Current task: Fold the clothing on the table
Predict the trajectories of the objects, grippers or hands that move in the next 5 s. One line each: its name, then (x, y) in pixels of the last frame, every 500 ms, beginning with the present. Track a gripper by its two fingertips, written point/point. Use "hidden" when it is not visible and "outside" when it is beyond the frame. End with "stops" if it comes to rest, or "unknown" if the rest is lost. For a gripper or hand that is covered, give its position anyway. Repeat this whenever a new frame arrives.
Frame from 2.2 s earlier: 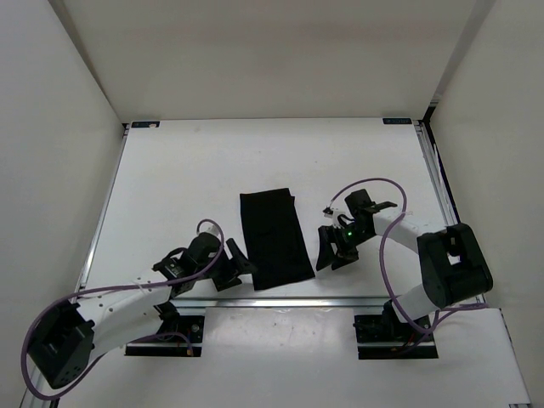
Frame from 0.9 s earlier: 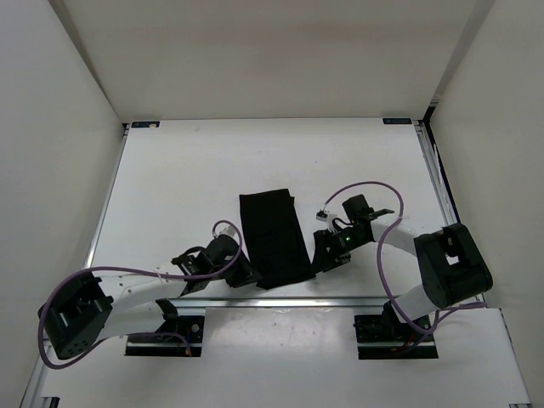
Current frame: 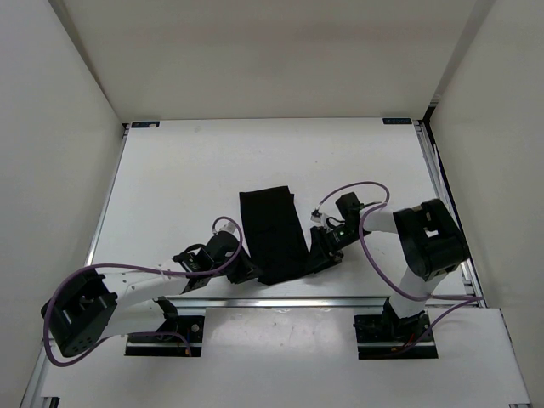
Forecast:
black cloth garment: (273, 235) (273, 235) (274, 238) (277, 240) (278, 237) (279, 232) (278, 225) (275, 221) stops
robot's left gripper: (262, 273)/(263, 272) (261, 273)/(262, 272) (259, 264)/(260, 263) (253, 265)/(253, 264) (248, 248)/(248, 247) (252, 231)/(253, 230) (252, 220)/(252, 219) (240, 207)/(246, 188) (263, 206)/(276, 191) (259, 222)/(271, 214) (264, 227)/(276, 219)
robot's right gripper: (305, 268)/(313, 270) (310, 267)/(310, 267) (313, 254)/(313, 254) (317, 258)/(317, 258) (309, 231)/(309, 231) (309, 220)/(309, 220) (306, 206)/(306, 206) (297, 181)/(304, 181) (305, 188)/(305, 188) (284, 206)/(284, 206) (283, 203)/(283, 203)

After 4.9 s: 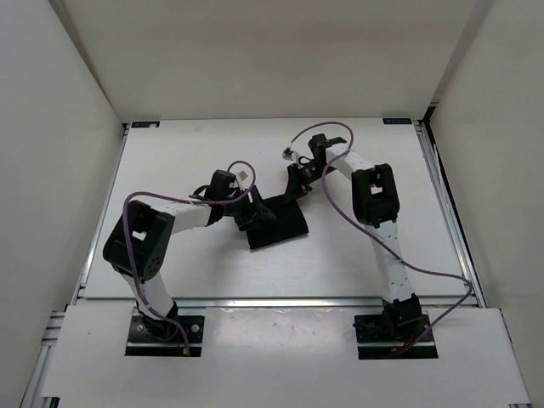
black cloth garment: (275, 221) (276, 218) (276, 216) (276, 210) (277, 207) stops
robot's left gripper: (263, 226)/(275, 217) (268, 209)/(269, 209) (271, 212)/(271, 212) (268, 200)/(268, 200) (270, 190)/(270, 190) (261, 182)/(261, 182) (271, 199)/(271, 199) (266, 194)/(266, 194) (271, 179)/(271, 179) (268, 184)/(268, 184) (271, 193)/(271, 193)
robot's right gripper: (283, 203)/(283, 203) (289, 192)/(289, 192) (284, 210)/(284, 210) (279, 225)/(279, 225) (281, 222)/(281, 222) (279, 206)/(279, 206) (286, 205)/(286, 205) (289, 206)/(289, 206) (277, 194)/(277, 194) (285, 197)/(285, 197) (295, 196)/(295, 196)

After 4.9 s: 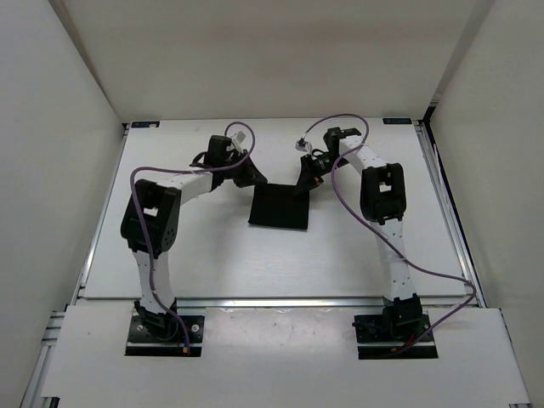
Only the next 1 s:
robot's left gripper: (267, 181)/(267, 181) (268, 218)/(268, 218) (227, 200)/(250, 192)
robot's right gripper: (293, 195)/(293, 195) (297, 200)/(297, 200) (316, 183)/(322, 182)

